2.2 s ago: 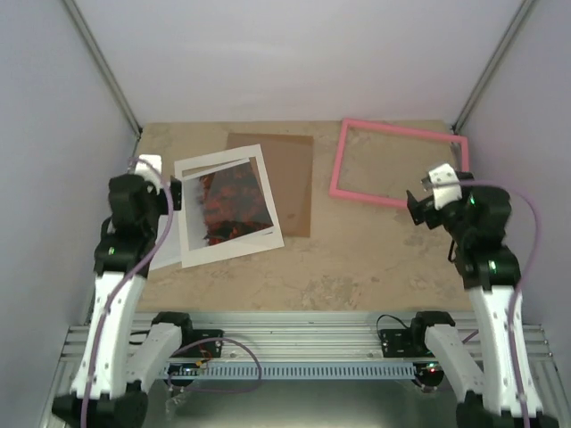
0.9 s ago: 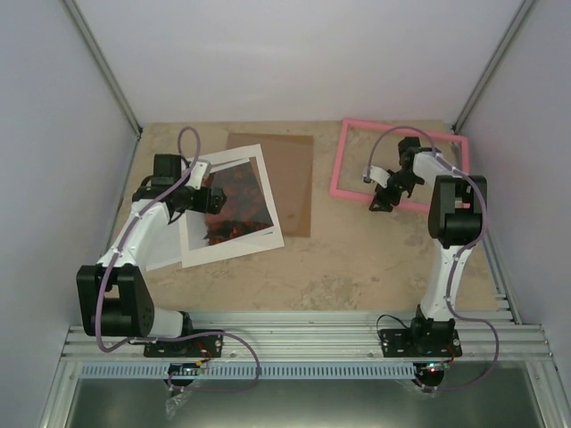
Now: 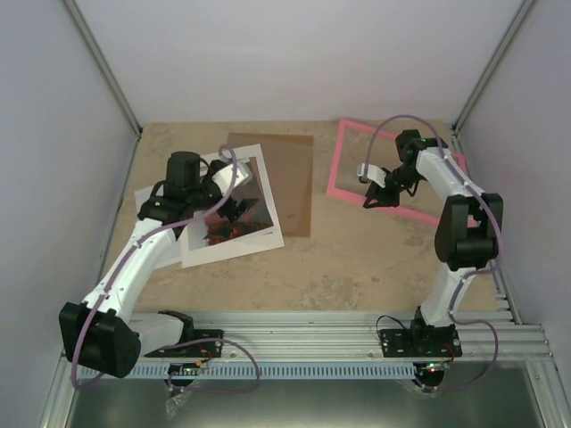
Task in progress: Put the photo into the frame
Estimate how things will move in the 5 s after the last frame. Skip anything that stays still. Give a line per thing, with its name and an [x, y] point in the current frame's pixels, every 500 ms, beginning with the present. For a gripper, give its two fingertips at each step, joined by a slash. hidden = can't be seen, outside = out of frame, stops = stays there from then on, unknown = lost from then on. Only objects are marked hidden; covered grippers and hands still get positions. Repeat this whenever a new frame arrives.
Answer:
pink wooden picture frame: [397, 172] [377, 189] [369, 193] [365, 193] [365, 192] [369, 189] [366, 182] [359, 163] [375, 153] [385, 178] [385, 194]
robot's left gripper: [239, 171]/[258, 201] [294, 183]/[288, 218] [306, 206]/[297, 223] [304, 209]/[302, 214] [306, 201]/[305, 208] [307, 198]/[306, 205] [286, 142]/[304, 184] [222, 107]/[266, 137] [241, 146]/[273, 176] [250, 160]/[279, 188] [280, 186]/[303, 207]
robot's right gripper: [365, 206]/[365, 200] [346, 220]/[346, 214] [337, 225]/[336, 220] [346, 228]/[347, 199] [364, 231]/[372, 196] [367, 209]/[370, 197] [370, 200]/[372, 192] [374, 161]/[380, 155] [425, 151]/[429, 151] [449, 175]/[451, 178] [441, 190]/[442, 194]

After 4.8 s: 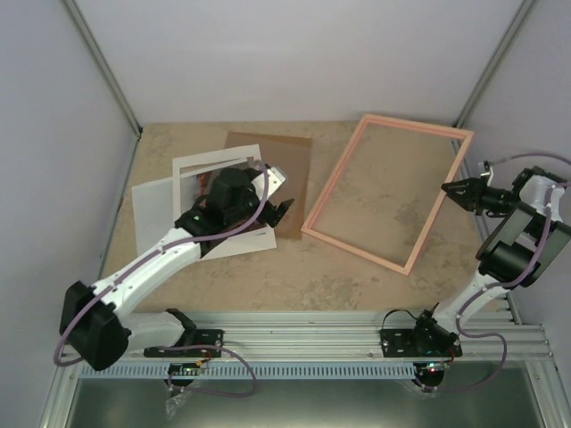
pink wooden picture frame: [387, 192] [382, 197] [376, 202] [376, 205] [369, 207] stops
clear plastic pane: [232, 195] [232, 195] [232, 195] [232, 195] [232, 195] [232, 195] [232, 195] [234, 194] [239, 193] [241, 191] [244, 190]
robot's left gripper: [269, 176]/[293, 201] [304, 182]/[325, 194] [310, 190]/[331, 198] [314, 216]/[329, 224] [308, 226]/[323, 235] [226, 186]/[247, 186] [174, 218]/[193, 209] [182, 222]/[197, 214] [192, 220]/[202, 212] [200, 222]/[212, 211] [213, 219]/[223, 210]
robot's right gripper: [443, 187]/[444, 190] [438, 193]/[439, 196] [436, 195]/[442, 202] [423, 192]/[432, 198] [410, 187]/[421, 192] [365, 166]/[377, 161] [289, 217]/[293, 209] [279, 228]/[282, 223] [278, 226]/[280, 222] stops

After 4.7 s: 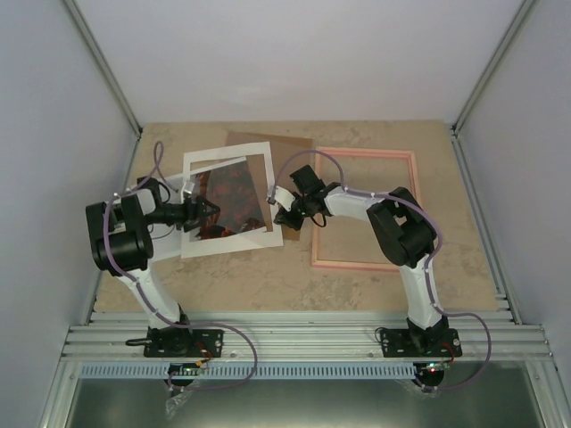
clear plastic pane: [243, 191] [245, 189] [247, 187] [248, 187] [249, 185] [253, 183] [278, 186] [327, 192] [338, 197] [348, 202] [358, 204]
robot's left gripper: [208, 220]/[220, 210] [213, 213]/[219, 208] [202, 201]/[207, 196] [204, 196]/[207, 190] [204, 195]/[204, 187] [206, 202]/[205, 193] [191, 199]/[206, 187] [207, 191]/[231, 197] [229, 174]/[251, 183] [252, 184]/[273, 190] [261, 178]/[281, 184]
robot's right gripper: [276, 223]/[277, 219] [274, 226]/[278, 216] [292, 183]/[305, 171] [290, 207]/[301, 215] [281, 211]/[291, 226] [280, 208]/[283, 214] [301, 182]/[301, 182] [353, 195]/[353, 195] [366, 200]/[366, 200] [378, 209]/[379, 209] [389, 208]/[389, 208]

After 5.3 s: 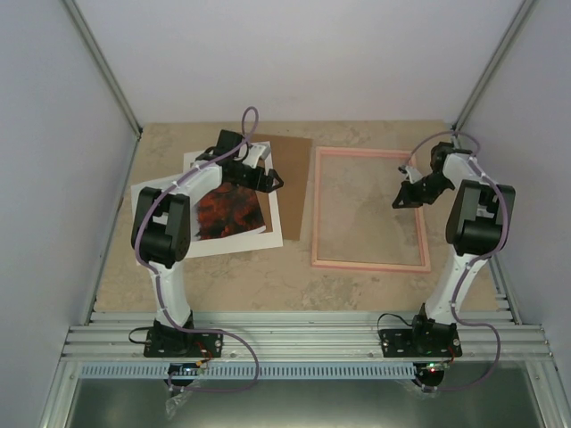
pink wooden picture frame: [368, 208] [368, 208] [368, 209] [368, 210] [368, 210] [368, 211] [368, 212] [367, 212] [365, 212] [363, 212] [357, 213]
robot's left gripper: [263, 179]/[283, 184] [263, 178]/[284, 183] [264, 179]/[284, 183] [265, 181]/[285, 185] [266, 181]/[286, 185] [268, 183]/[287, 187] [269, 184]/[288, 187] [276, 186]/[295, 191] [275, 186]/[294, 191] [277, 186]/[296, 190] [280, 184]/[297, 187]
robot's right gripper: [394, 206]/[395, 206] [399, 209]/[400, 209] [400, 211]/[400, 211] [398, 210]/[399, 210] [402, 211]/[402, 211] [401, 212]/[401, 212] [393, 213]/[394, 213] [402, 214]/[402, 215] [403, 214]/[404, 214] [399, 214]/[399, 214] [392, 213]/[392, 214]

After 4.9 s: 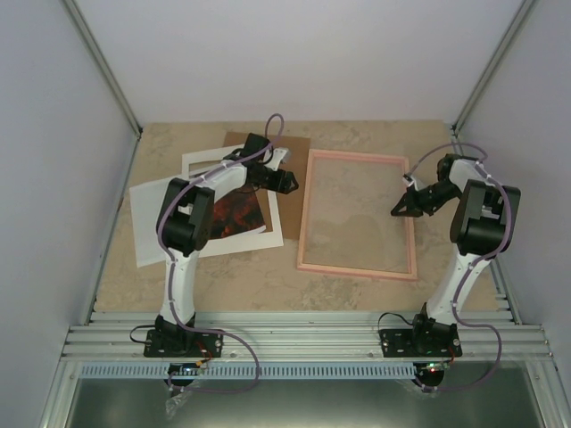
pink wooden picture frame: [357, 213] [356, 213] [355, 212] [352, 211] [350, 210] [350, 210] [350, 210] [343, 210] stops
clear plastic pane: [357, 212] [356, 212] [355, 211] [352, 209] [351, 208] [351, 207] [350, 206] [344, 207] stops
white mat border: [230, 199] [229, 199] [228, 199] [225, 198] [224, 198] [223, 198] [223, 198] [217, 196] stops
red foliage photo: [194, 210] [193, 210] [192, 210] [190, 210] [188, 210] [187, 210] [187, 210] [182, 206] stops
brown backing board: [260, 184] [260, 184] [259, 184] [256, 183] [254, 183] [253, 183] [253, 183] [249, 181] stops
robot's right gripper: [392, 214]/[392, 214] [391, 210]/[394, 213] [391, 213]/[391, 213] [384, 212]/[385, 213] [383, 207]/[383, 208] [385, 208]/[385, 208] [384, 205]/[384, 206] [377, 206]/[377, 206] stops

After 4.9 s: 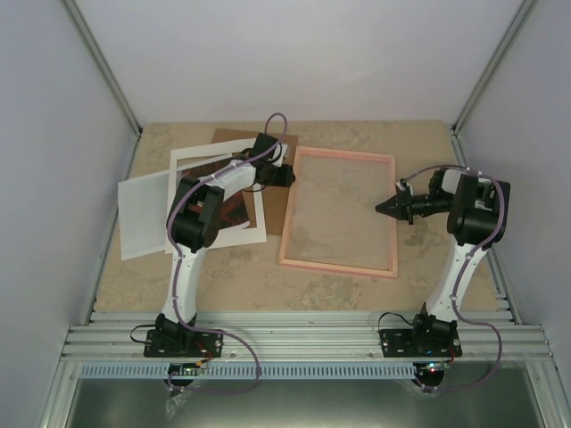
robot's left gripper: [282, 179]/[294, 179] [282, 179]/[295, 179] [281, 178]/[295, 179] [280, 172]/[295, 174] [279, 175]/[294, 177] [278, 176]/[293, 178] [277, 179]/[292, 181] [277, 180]/[292, 183] [277, 160]/[302, 167] [298, 189]/[317, 206] [306, 219]/[325, 240]
robot's right gripper: [376, 209]/[376, 209] [376, 205]/[381, 215] [382, 204]/[393, 213] [396, 195]/[402, 198] [386, 201]/[386, 201] [378, 205]/[380, 205] [386, 208]/[388, 208] [381, 229]/[382, 228] [381, 174]/[394, 171] [391, 107]/[394, 120] [394, 92]/[393, 111]

